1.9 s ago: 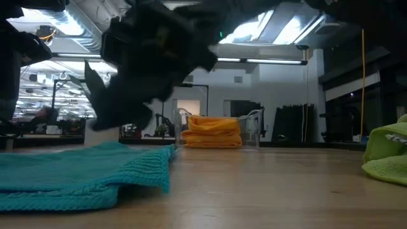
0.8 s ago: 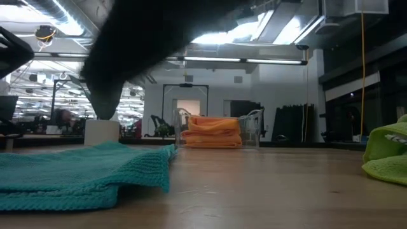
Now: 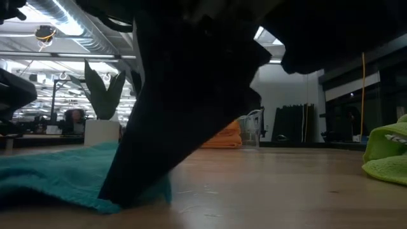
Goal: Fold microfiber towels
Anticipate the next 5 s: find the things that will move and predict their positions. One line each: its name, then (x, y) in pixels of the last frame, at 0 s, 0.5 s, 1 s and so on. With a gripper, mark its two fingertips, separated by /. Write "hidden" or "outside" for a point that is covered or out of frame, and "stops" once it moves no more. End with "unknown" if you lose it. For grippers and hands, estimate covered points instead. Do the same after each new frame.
teal microfiber towel: (75, 172) (75, 170) (83, 169) (118, 128) (141, 126) (151, 132) (153, 142) (153, 146) stops
robot's left gripper: outside outside outside (58, 81)/(57, 81) (112, 88)/(112, 88) (115, 105)/(114, 107) (122, 103)/(119, 112) (97, 79)/(97, 88) (96, 90)/(97, 87) (126, 73)/(127, 65) (119, 67)/(119, 58)
robot's right gripper: (121, 221)/(123, 196) outside/(140, 208) (157, 202)/(156, 200) (167, 94)/(167, 94) (167, 93)/(167, 93) (169, 112)/(171, 109) (169, 118)/(175, 111) (211, 105)/(213, 101) (225, 132)/(224, 133) (117, 96)/(125, 99) (125, 148)/(138, 147)

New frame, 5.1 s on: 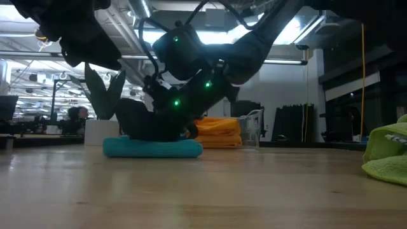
teal microfiber towel: (153, 147) (153, 146) (153, 146) (153, 146) (154, 147) (154, 147) (154, 147) (153, 150) (150, 147) (140, 111) (123, 101)
robot's left gripper: (119, 67)/(119, 58) (119, 68)/(118, 59) (112, 107)/(110, 104) (125, 126)/(123, 128) (121, 136)/(118, 141) (113, 156)/(108, 164) (102, 164)/(99, 168) (83, 170)/(83, 170) (65, 139)/(65, 139) (61, 49)/(61, 48) outside
robot's right gripper: (126, 148)/(139, 148) (142, 82)/(151, 84) (174, 111)/(177, 109) (172, 111)/(177, 110) (181, 155)/(184, 147) (184, 171)/(186, 161) (188, 174)/(191, 168) (195, 179)/(195, 178) (217, 160)/(216, 160) (223, 97)/(223, 98) (232, 88)/(231, 88)

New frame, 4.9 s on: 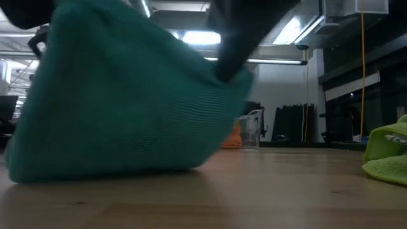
teal microfiber towel: (121, 102) (139, 95) (138, 127) (139, 141) (126, 143) (113, 145) (108, 146) (113, 149) (117, 152) (109, 144) (109, 144)
robot's left gripper: outside outside (71, 89)/(71, 89) (92, 113)/(92, 112) (78, 138)/(78, 138) (51, 152)/(50, 151) (39, 65)/(29, 43) (105, 139)/(102, 141) (93, 171)/(91, 178) (105, 124)/(101, 130) (86, 78)/(85, 83)
robot's right gripper: (220, 85)/(219, 86) (253, 72)/(251, 73) (205, 95)/(205, 96) (192, 128)/(192, 128) (163, 166)/(163, 165) (164, 171)/(165, 167) (165, 172)/(166, 168) (164, 172)/(165, 167) (176, 127)/(177, 123) (190, 88)/(192, 84) (160, 83)/(163, 83)

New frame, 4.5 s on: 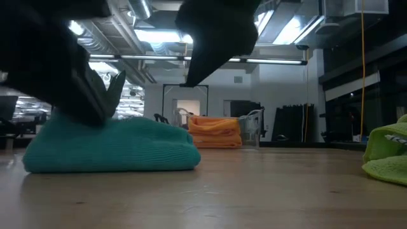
teal microfiber towel: (109, 144) (109, 144) (109, 144) (109, 143) (103, 145) (80, 141) (48, 121) (49, 143) (51, 151) stops
robot's left gripper: (105, 124)/(101, 130) (86, 78)/(85, 83) (73, 84)/(72, 88) (78, 59)/(75, 45) (139, 150)/(145, 151) (99, 185)/(97, 187) (6, 105)/(3, 105) (50, 92)/(45, 91) (73, 113)/(50, 113) (46, 122)/(23, 123) (47, 141)/(27, 143)
robot's right gripper: (190, 88)/(192, 84) (160, 83)/(163, 83) (135, 101)/(142, 95) (241, 70)/(243, 59) (254, 51)/(254, 43) (271, 56)/(267, 51) (265, 56)/(262, 51) stops

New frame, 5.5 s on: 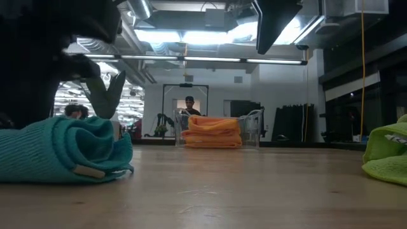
teal microfiber towel: (51, 151) (66, 145) (127, 146) (182, 151) (195, 153) (195, 153) (195, 153) (195, 153) (195, 153) (196, 153) (201, 153)
robot's left gripper: (34, 138)/(34, 138) (68, 116)/(68, 116) (127, 117)/(127, 117) (176, 163)/(176, 163) (193, 154)/(190, 158) (197, 99)/(194, 103) (158, 58)/(156, 56) (148, 51)/(145, 49) (102, 38)/(89, 25) (105, 85)/(90, 79) (140, 157)/(130, 167)
robot's right gripper: (262, 56)/(259, 51) (261, 55)/(259, 51) (261, 55)/(258, 51) (262, 54)/(259, 50) (268, 48)/(264, 45) (273, 43)/(272, 38) (256, 61)/(256, 54) (254, 112)/(255, 129) (227, 118)/(227, 137) (226, 136)/(237, 165) (216, 146)/(231, 176)

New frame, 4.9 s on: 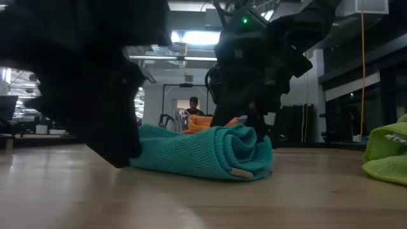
teal microfiber towel: (198, 153) (212, 153) (217, 153) (214, 103) (218, 82) (218, 95) (217, 111) stops
lime green microfiber towel: (393, 152) (393, 152) (393, 152) (393, 152) (393, 152) (393, 152) (393, 152) (393, 152) (393, 152) (393, 152) (359, 156)
robot's left gripper: (135, 155)/(124, 164) (157, 153)/(151, 161) (158, 153)/(152, 161) (94, 106)/(82, 111) (74, 102)/(65, 108) (86, 104)/(80, 110) (87, 104)/(80, 110) (87, 104)/(80, 110) (81, 102)/(74, 108) (104, 101)/(100, 102) (116, 97)/(114, 98)
robot's right gripper: (218, 145)/(233, 175) (203, 155)/(220, 185) (206, 168)/(214, 182) (203, 97)/(204, 98) (214, 69)/(214, 69) (219, 88)/(220, 88) (214, 116)/(214, 113) (213, 103)/(211, 93) (295, 90)/(285, 87) outside/(403, 86) outside

